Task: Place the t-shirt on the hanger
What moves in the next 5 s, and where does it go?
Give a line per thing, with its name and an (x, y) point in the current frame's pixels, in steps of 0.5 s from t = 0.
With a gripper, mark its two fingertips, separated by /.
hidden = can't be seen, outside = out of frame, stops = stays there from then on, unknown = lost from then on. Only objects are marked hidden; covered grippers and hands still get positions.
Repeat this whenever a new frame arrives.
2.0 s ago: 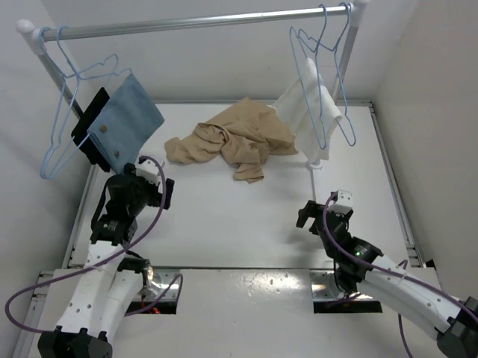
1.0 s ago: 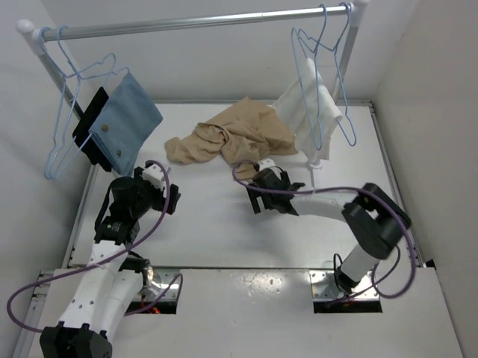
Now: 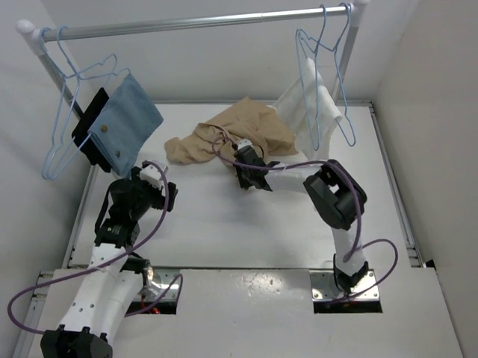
tan t-shirt: (238, 138) (242, 167) (245, 172) stops
light blue wire hanger: (310, 75) (311, 73) (311, 74) (311, 72) (311, 73) (312, 72) (308, 73) (306, 72) (300, 67) (305, 66) (309, 72)
robot's left gripper: (156, 179)/(177, 190) (167, 188)/(184, 199) (184, 164)/(202, 175) (182, 161)/(200, 168) (185, 161)/(203, 168) (189, 164)/(207, 173) (188, 166)/(206, 175) (187, 166)/(206, 175) (187, 168)/(206, 177) stops
robot's right gripper: (242, 181)/(243, 181) (283, 229)/(287, 228) (255, 218)/(277, 203) (212, 138)/(223, 128) (279, 58)/(307, 56) (314, 59)/(346, 59) (305, 64)/(331, 63) (306, 62)/(336, 60) (303, 62)/(326, 58) (303, 64)/(321, 65) (310, 67)/(312, 67)

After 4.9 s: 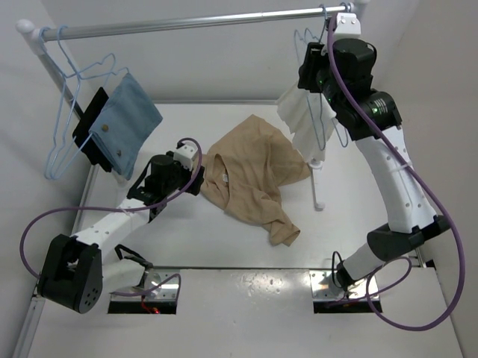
light blue wire hanger: (312, 74) (303, 68) (294, 53) (258, 118) (265, 132) (270, 148) (265, 174) (257, 185) (255, 188) stops
robot's left gripper: (185, 169)/(204, 179) (184, 169)/(203, 178) (184, 171)/(202, 181) (200, 159)/(211, 167) (209, 164)/(221, 172) (211, 165)/(211, 165) (208, 156)/(208, 156) (208, 155)/(211, 157) (209, 160)/(216, 164) (209, 163)/(214, 166) (207, 167)/(207, 167)
robot's right gripper: (303, 69)/(318, 69) (307, 66)/(307, 66) (300, 49)/(301, 49) (263, 110)/(264, 109) (271, 132)/(272, 132) (274, 144)/(274, 144) (271, 180)/(271, 180) (261, 183)/(262, 183) (260, 190)/(260, 190) stops

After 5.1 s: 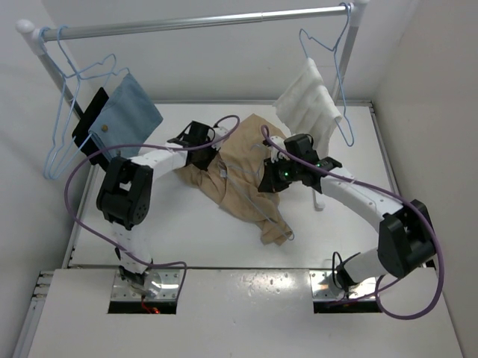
light blue wire hanger: (253, 187) (245, 184) (242, 182) (238, 190) (237, 196) (232, 197) (231, 196) (226, 196) (219, 185) (223, 191) (223, 192)
robot's left gripper: (208, 165)/(208, 165) (210, 158)/(210, 158) (206, 163)/(206, 163) (203, 168)/(203, 168) (200, 171)/(200, 171) (205, 174)/(205, 174) (203, 166)/(203, 166) (207, 166)/(207, 166) (207, 167)/(208, 168) (201, 170)/(207, 182) (170, 145)/(189, 164)
robot's right gripper: (259, 189)/(259, 189) (250, 185)/(251, 185) (247, 179)/(247, 178) (243, 193)/(244, 193) (247, 201)/(247, 200) (231, 194)/(232, 194) (233, 194)/(233, 194) (227, 200)/(228, 200) (217, 184)/(217, 184) (224, 195)/(224, 195) (224, 194)/(224, 194)

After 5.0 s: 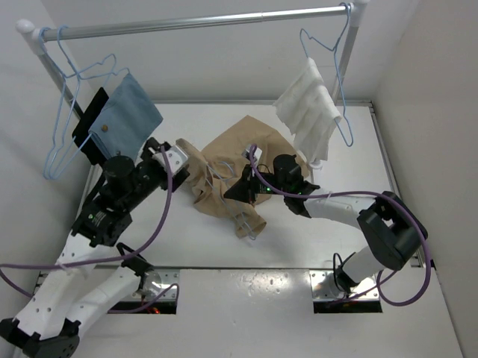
tan t-shirt: (238, 169) (238, 169) (237, 170) (235, 172) (231, 174) stops
light blue wire hanger: (223, 192) (225, 192) (226, 190) (228, 188) (227, 186) (228, 186) (229, 187) (232, 185) (232, 177) (225, 163) (217, 152)
robot's left gripper: (172, 146)/(190, 164) (190, 149)/(200, 174) (202, 151)/(202, 171) (201, 175)/(201, 177) (201, 175)/(200, 177) (201, 179)/(201, 180) (202, 182)/(202, 183) (206, 184)/(206, 185) (205, 182)/(205, 183) (199, 171)/(199, 172) (194, 167)/(195, 168)
robot's right gripper: (224, 194)/(224, 194) (226, 195)/(226, 195) (226, 194)/(226, 193) (229, 187)/(229, 187) (229, 185)/(229, 185) (230, 186)/(230, 185) (232, 186)/(233, 184) (232, 191)/(242, 180) (230, 194)/(243, 180) (235, 145)/(258, 136) (240, 152)/(256, 147)

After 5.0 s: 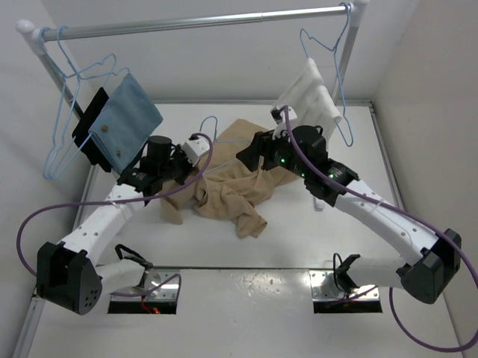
light blue wire hanger: (217, 152) (216, 147) (215, 142) (214, 137) (214, 136) (214, 136) (214, 136) (207, 147) (214, 177) (207, 179) (208, 176)
robot's left gripper: (195, 167)/(195, 168) (197, 163)/(198, 164) (197, 158)/(198, 159) (197, 155)/(198, 156) (197, 154)/(198, 155) (197, 154)/(198, 155) (196, 154)/(197, 155) (184, 166)/(185, 167) (181, 188)/(182, 189) (165, 179)/(166, 180) (170, 180)/(170, 181)
robot's right gripper: (238, 154)/(253, 149) (213, 180)/(226, 175) (206, 176)/(212, 174) (213, 186)/(218, 185) (212, 192)/(220, 191) (205, 191)/(214, 190) (212, 194)/(214, 194) (243, 183)/(244, 183) (269, 186)/(269, 186) (294, 187)/(294, 187) (268, 188)/(272, 187)

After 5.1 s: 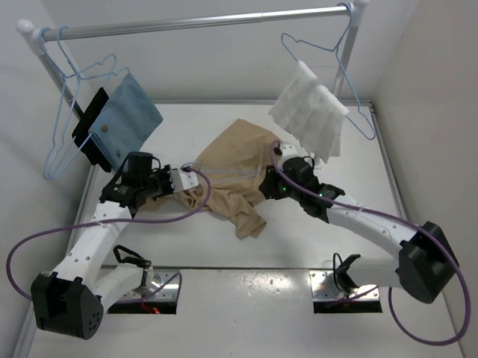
light blue wire hanger: (209, 176) (201, 168) (197, 164) (197, 165) (201, 170) (210, 183) (214, 191) (214, 195) (215, 197) (222, 195) (230, 194)
robot's left gripper: (170, 180)/(171, 182) (167, 186)/(168, 187) (168, 189)/(169, 189) (166, 190)/(167, 191) (166, 193)/(167, 193) (178, 199)/(179, 200) (177, 201)/(178, 202) (174, 203)/(174, 205) (173, 202)/(173, 203) (189, 197)/(189, 198) (201, 195)/(201, 196)
robot's right gripper: (259, 187)/(266, 185) (199, 195)/(213, 187) (192, 192)/(209, 189) (199, 194)/(213, 193) (220, 201)/(221, 201) (261, 194)/(262, 194) (270, 190)/(270, 190) (269, 194)/(270, 194) (270, 188)/(271, 188) (262, 187)/(263, 187) (256, 193)/(266, 183)

